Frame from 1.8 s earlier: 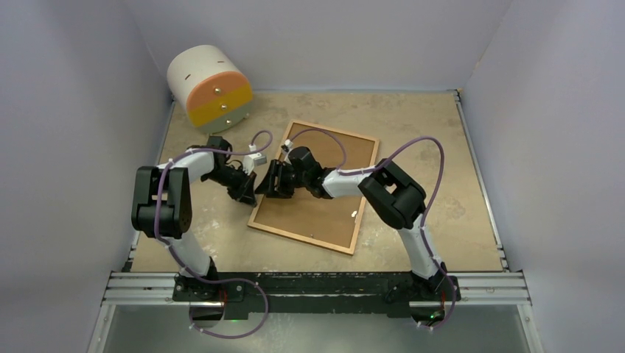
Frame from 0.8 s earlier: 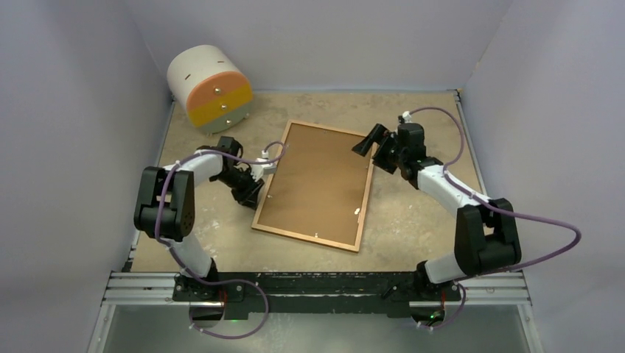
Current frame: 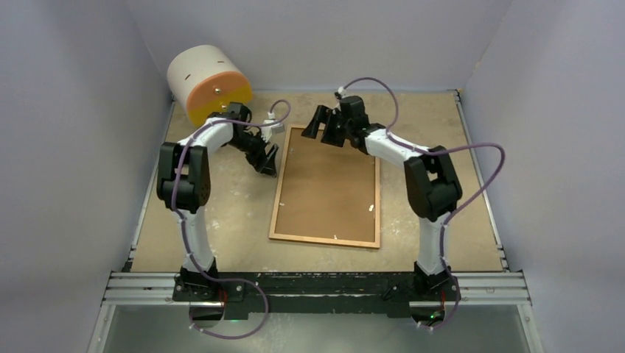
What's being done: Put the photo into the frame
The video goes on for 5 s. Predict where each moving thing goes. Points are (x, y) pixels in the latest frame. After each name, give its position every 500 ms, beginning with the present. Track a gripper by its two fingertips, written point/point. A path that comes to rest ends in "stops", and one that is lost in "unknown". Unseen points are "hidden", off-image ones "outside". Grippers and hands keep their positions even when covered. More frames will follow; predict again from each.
robot's left gripper: (269, 164)/(277, 175) (278, 174)/(279, 175) (278, 175)/(279, 176) (278, 175)/(279, 176) (278, 175)/(279, 176) (278, 175)/(279, 176) (278, 175)/(279, 176) (278, 175)/(279, 176) (278, 175)/(279, 176) (245, 164)/(253, 171) (219, 175)/(229, 182)
robot's right gripper: (304, 134)/(322, 140) (286, 143)/(301, 148) (277, 146)/(290, 150) (277, 146)/(290, 151) (307, 125)/(321, 133) (314, 127)/(328, 134) (313, 127)/(327, 134) (313, 125)/(325, 132) (315, 125)/(327, 132) (297, 144)/(318, 146) (272, 178)/(292, 173)

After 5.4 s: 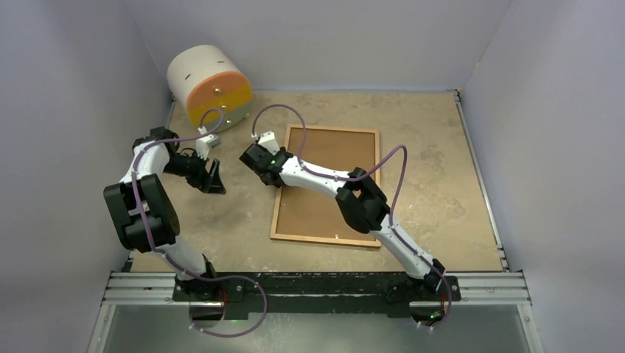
wooden picture frame: (330, 183) (330, 184) (330, 185) (311, 178) (287, 169) (305, 174) (323, 181) (318, 187) (313, 189) stops
robot's left gripper: (214, 183)/(225, 191) (213, 182)/(224, 191) (215, 185)/(225, 193) (215, 174)/(224, 182) (218, 151)/(227, 161) (237, 161)/(246, 171) (237, 183)/(246, 191) (246, 176)/(255, 186) (250, 173)/(259, 183) (250, 172)/(260, 184) (222, 155)/(245, 163)
robot's right gripper: (276, 175)/(288, 171) (293, 182)/(297, 181) (294, 191)/(298, 190) (259, 159)/(263, 159) (282, 135)/(284, 137) (325, 128)/(336, 140) (345, 160)/(359, 166) (343, 185)/(353, 189) (342, 184)/(355, 190) (352, 181)/(375, 190) (398, 154)/(425, 164)

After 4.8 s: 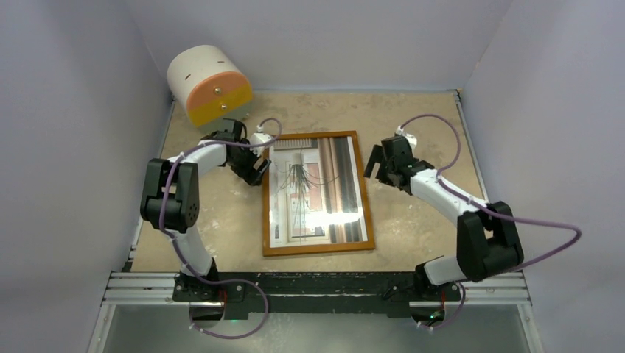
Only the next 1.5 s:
robot's left gripper: (245, 169)/(260, 182) (220, 163)/(243, 170) (222, 167)/(248, 176) (218, 161)/(245, 168)
robot's right gripper: (369, 173)/(395, 181) (413, 171)/(438, 182) (406, 165)/(433, 174) (405, 161)/(431, 168)

